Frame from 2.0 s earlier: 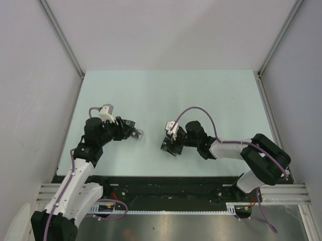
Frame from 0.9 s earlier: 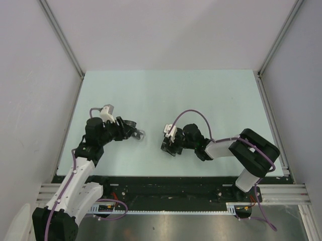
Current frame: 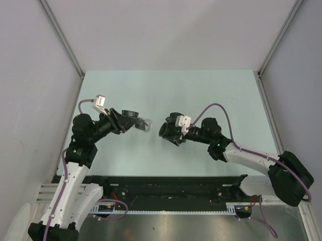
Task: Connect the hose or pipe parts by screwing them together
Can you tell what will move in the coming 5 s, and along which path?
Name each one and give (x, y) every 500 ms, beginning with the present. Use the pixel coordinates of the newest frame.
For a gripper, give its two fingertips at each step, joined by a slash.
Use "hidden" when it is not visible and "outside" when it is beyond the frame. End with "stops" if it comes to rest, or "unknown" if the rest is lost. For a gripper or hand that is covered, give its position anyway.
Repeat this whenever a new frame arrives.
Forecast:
clear elbow pipe with gray nut: (137, 120) (141, 121) (144, 121) (145, 121) (145, 122) (146, 123) (148, 125) (150, 127) (152, 131) (156, 135) (158, 139)
gray branched pipe fitting: (171, 128) (169, 130) (168, 128) (168, 126) (168, 127) (168, 128) (168, 131) (169, 134) (169, 139) (170, 145) (171, 150)
robot's left gripper: (132, 118)/(137, 118) (136, 119)/(140, 119) (142, 120)/(145, 119) (143, 120)/(146, 120) (144, 122)/(147, 122) (145, 122)/(148, 123) (146, 123)/(149, 125) (148, 124)/(151, 129) (151, 128)/(154, 135) (154, 131)/(155, 139) (157, 135)/(157, 145)
robot's right gripper: (163, 136)/(166, 124) (162, 140)/(164, 127) (159, 138)/(162, 124) (158, 136)/(162, 123) (159, 138)/(162, 124) (158, 139)/(162, 125) (158, 140)/(162, 127) (160, 143)/(162, 130) (162, 147)/(163, 134) (164, 150)/(164, 137) (166, 154)/(165, 142)

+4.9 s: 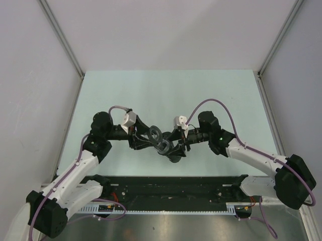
clear elbow pipe with gray nut: (158, 139) (159, 143) (159, 146) (159, 149) (160, 147) (160, 145) (160, 141) (158, 138) (155, 123) (150, 116) (149, 117)
gray branched pipe fitting: (171, 150) (172, 154) (172, 156) (173, 157) (174, 155) (176, 153) (174, 148) (171, 150) (171, 137) (169, 131) (169, 132)
robot's left gripper: (157, 135)/(157, 144) (159, 139)/(157, 149) (159, 142)/(156, 153) (160, 144)/(157, 155) (160, 143)/(158, 153) (161, 140)/(159, 151) (161, 138)/(160, 148) (158, 136)/(160, 143) (154, 123)/(159, 125) (149, 118)/(154, 116) (148, 119)/(153, 116)
robot's right gripper: (166, 154)/(165, 142) (167, 157)/(165, 146) (168, 159)/(165, 148) (170, 159)/(166, 149) (170, 157)/(166, 147) (171, 155)/(168, 145) (171, 146)/(170, 133) (170, 129)/(175, 114) (172, 127)/(181, 108) (169, 136)/(177, 115) (164, 136)/(172, 116)

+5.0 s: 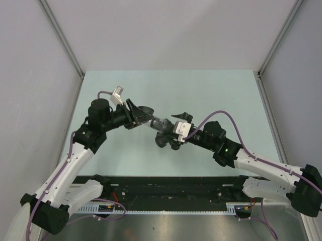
clear elbow pipe with gray nut: (149, 117) (152, 120) (154, 123) (154, 122) (148, 117) (141, 112) (145, 119) (149, 130) (151, 141) (148, 141) (148, 134)
gray branched pipe fitting: (169, 132) (170, 135) (172, 139) (171, 133) (168, 127) (166, 120) (167, 127) (172, 140) (176, 152) (177, 153) (179, 143)
robot's left gripper: (148, 119)/(153, 116) (149, 119)/(153, 118) (156, 125)/(157, 134) (153, 118)/(156, 124) (142, 112)/(147, 115) (140, 110)/(144, 113) (143, 114)/(147, 119) (153, 127)/(153, 138) (154, 135)/(151, 147) (153, 136)/(150, 148) (152, 129)/(151, 140)
robot's right gripper: (164, 136)/(171, 116) (163, 133)/(166, 122) (168, 144)/(167, 133) (169, 139)/(174, 119) (166, 137)/(172, 115) (164, 133)/(172, 113) (166, 131)/(171, 117) (172, 144)/(173, 134) (175, 154)/(173, 145) (176, 152)/(172, 149) (177, 138)/(175, 141)

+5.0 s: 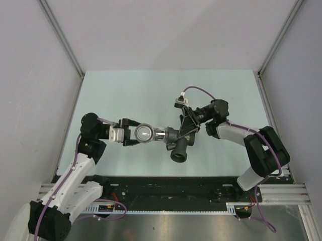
clear elbow pipe with gray nut: (148, 134) (151, 132) (152, 127) (151, 128) (145, 118) (139, 107) (137, 104) (136, 102) (138, 107) (140, 114) (143, 121)
gray branched pipe fitting: (180, 142) (180, 129) (180, 123) (173, 129) (169, 119) (165, 109) (166, 105) (165, 100) (168, 105) (168, 115) (169, 123)
robot's left gripper: (152, 128)/(151, 140) (153, 125)/(154, 136) (152, 121)/(155, 131) (150, 127)/(154, 136) (145, 121)/(149, 127) (139, 109)/(144, 108) (139, 108)/(143, 106) (139, 107)/(142, 104) (139, 111)/(143, 109) (141, 117)/(146, 119) (143, 123)/(148, 129)
robot's right gripper: (177, 137)/(175, 140) (170, 112)/(168, 118) (172, 100)/(169, 108) (182, 91)/(177, 101) (186, 89)/(186, 94) (181, 110)/(193, 95) (165, 130)/(174, 114) (168, 119)/(173, 114) (178, 112)/(184, 107) (175, 112)/(183, 105) (174, 119)/(181, 107)

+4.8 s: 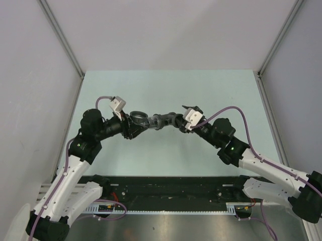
clear elbow pipe with gray nut: (142, 120) (144, 124) (148, 130) (148, 128) (147, 122) (147, 123) (148, 124) (149, 123) (151, 119) (152, 119) (152, 123)
gray branched pipe fitting: (169, 121) (169, 126) (169, 137) (169, 139) (170, 131) (171, 132) (172, 133) (174, 132) (175, 127) (177, 127) (178, 130)
robot's left gripper: (142, 122)/(147, 127) (144, 125)/(149, 131) (147, 131)/(150, 137) (149, 132)/(152, 137) (146, 122)/(150, 126) (146, 121)/(150, 125) (147, 121)/(151, 126) (144, 110)/(152, 121) (135, 110)/(145, 112) (141, 115)/(146, 115) (145, 121)/(145, 121)
robot's right gripper: (174, 117)/(182, 106) (174, 118)/(181, 104) (175, 116)/(181, 103) (177, 106)/(185, 96) (171, 132)/(173, 114) (163, 137)/(165, 117) (162, 133)/(163, 119) (167, 133)/(169, 120) (168, 128)/(172, 115) (167, 129)/(171, 116) (168, 134)/(171, 121)

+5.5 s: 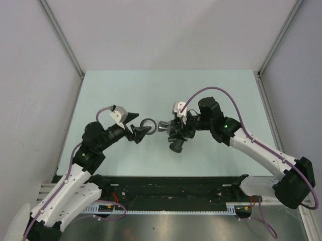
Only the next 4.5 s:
clear elbow pipe with gray nut: (152, 126) (153, 123) (153, 123) (152, 124) (154, 131) (153, 127) (153, 123) (154, 122) (156, 119) (156, 119)
gray branched pipe fitting: (180, 134) (182, 126) (182, 125) (181, 126) (180, 137) (181, 129) (182, 124) stops
robot's left gripper: (139, 114)/(150, 126) (138, 116)/(146, 118) (145, 123)/(150, 121) (150, 126)/(154, 129) (152, 124)/(155, 137) (142, 113)/(149, 119) (144, 122)/(148, 117) (142, 122)/(148, 118) (148, 123)/(149, 124) (153, 125)/(153, 125)
robot's right gripper: (170, 134)/(173, 122) (174, 128)/(177, 114) (170, 130)/(173, 117) (170, 132)/(173, 118) (172, 140)/(172, 126) (173, 136)/(175, 122) (172, 128)/(175, 115) (172, 128)/(175, 115) (174, 127)/(178, 114) (172, 128)/(176, 115)

